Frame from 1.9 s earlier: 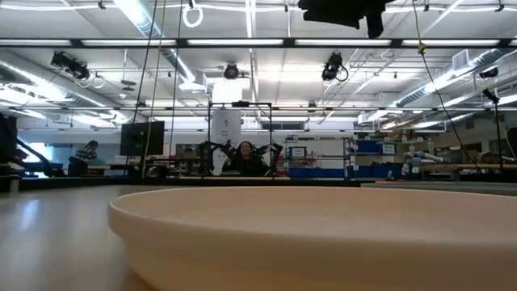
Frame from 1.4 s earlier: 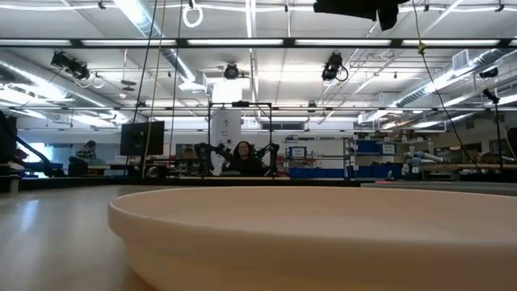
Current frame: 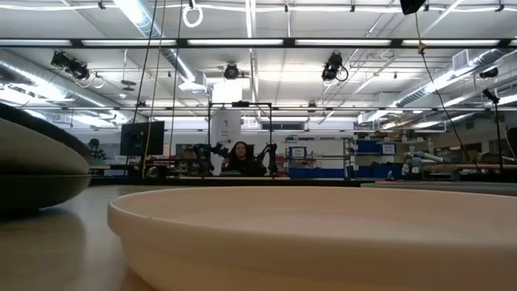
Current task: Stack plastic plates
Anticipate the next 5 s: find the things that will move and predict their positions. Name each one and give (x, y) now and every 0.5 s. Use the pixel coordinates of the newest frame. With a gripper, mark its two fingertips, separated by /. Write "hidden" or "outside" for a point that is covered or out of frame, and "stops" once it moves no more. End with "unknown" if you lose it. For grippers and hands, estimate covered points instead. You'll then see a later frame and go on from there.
peach plastic plate: (323, 238) (323, 238) (323, 238) (323, 238) (323, 238) (323, 238) (323, 238) (324, 237) (325, 232) (384, 154) (343, 118)
off-white plastic plate: (30, 154) (36, 167) stops
dark green plastic plate: (35, 131) (37, 150) stops
robot's left gripper: outside outside outside outside outside outside outside outside (122, 44)/(49, 10) (170, 64)/(104, 40) (198, 57)/(144, 61)
robot's right gripper: outside outside outside outside outside outside outside outside outside (505, 142)/(496, 142) (464, 83)/(456, 86)

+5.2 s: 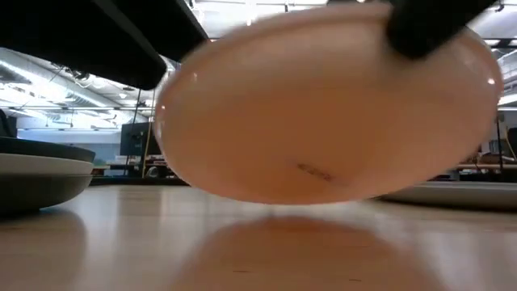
peach plastic plate: (327, 103) (269, 69) (258, 79) (238, 85) (171, 50) (70, 60) (30, 95) (23, 127) (23, 129) (16, 128) hidden
robot's left gripper: (209, 65)/(160, 75) (223, 85)/(195, 99) (212, 78)/(190, 88) (200, 84)/(194, 86) (185, 21)/(180, 24) (27, 50)/(19, 53) outside outside outside outside outside
robot's right gripper: (422, 42)/(415, 47) outside outside outside outside outside outside outside outside outside outside

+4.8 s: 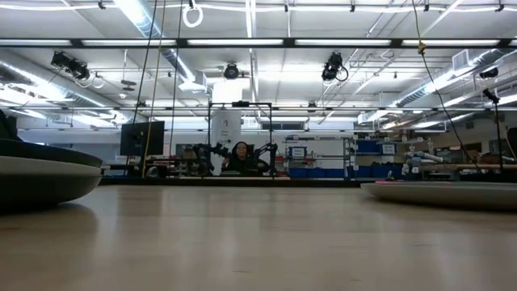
dark olive plastic plate: (37, 190) (37, 190) (37, 190) (38, 190) (41, 189) (58, 172) (116, 141) (197, 123) (236, 112) (239, 92) (248, 100)
off-white plastic plate: (39, 169) (39, 169) (39, 169) (42, 170) (50, 170) (71, 156) (126, 133) (182, 121) hidden hidden hidden
dark green plastic plate: (40, 153) (40, 153) (40, 153) (42, 157) (46, 163) (66, 151) (89, 133) hidden hidden hidden hidden
robot's left gripper: outside outside outside outside outside outside (56, 118)/(43, 118) (187, 82)/(182, 79) (219, 71)/(216, 68) (224, 39)/(221, 35) (202, 49)/(193, 39)
robot's right gripper: outside outside outside outside outside outside outside (270, 82)/(235, 38) (272, 101)/(249, 59) (273, 113)/(255, 79) (268, 105)/(259, 91)

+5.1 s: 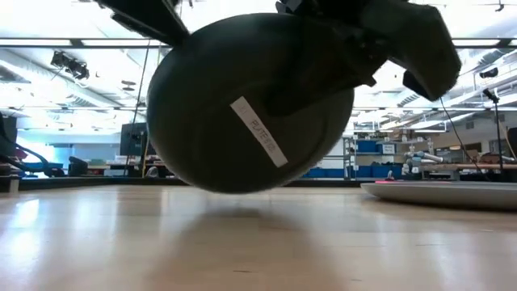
dark olive plastic plate: (250, 103) (267, 63) (405, 48) hidden hidden hidden hidden hidden hidden hidden hidden
robot's left gripper: (185, 45)/(171, 31) (111, 20)/(87, 5) (95, 20)/(74, 5) (123, 21)/(116, 11) (141, 13)/outside outside (129, 4)/outside (126, 3)/outside (123, 1)/outside (122, 1)/outside (109, 1)/outside
robot's right gripper: (272, 109)/(263, 95) (295, 59)/(282, 51) outside outside outside outside outside outside outside outside outside

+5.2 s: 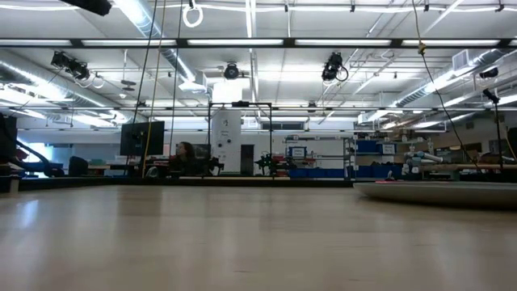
robot's left gripper: (109, 13)/outside (89, 45)/(77, 46) (80, 46)/(67, 46) (83, 51)/(72, 54) (11, 78)/outside (56, 74)/(26, 63) (112, 57)/(99, 45) (150, 60)/(148, 66) (227, 125)/(228, 122) (239, 94)/(233, 82) (221, 73)/(204, 51)
robot's right gripper: outside outside outside outside outside outside (423, 43)/(422, 43) (354, 101)/(354, 100) (388, 112)/(388, 111) (387, 105)/(384, 100) (401, 74)/(398, 73)

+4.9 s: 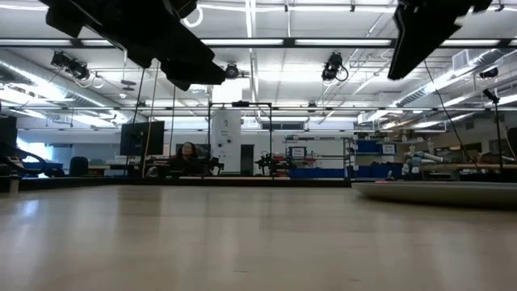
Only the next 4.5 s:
robot's left gripper: (225, 77)/(210, 57) (204, 25)/outside (193, 45)/(157, 10) (184, 44)/(144, 7) (184, 46)/(145, 10) (190, 33)/outside outside outside outside outside
robot's right gripper: (395, 84)/(393, 82) (487, 60)/(480, 62) outside outside outside outside outside outside outside outside

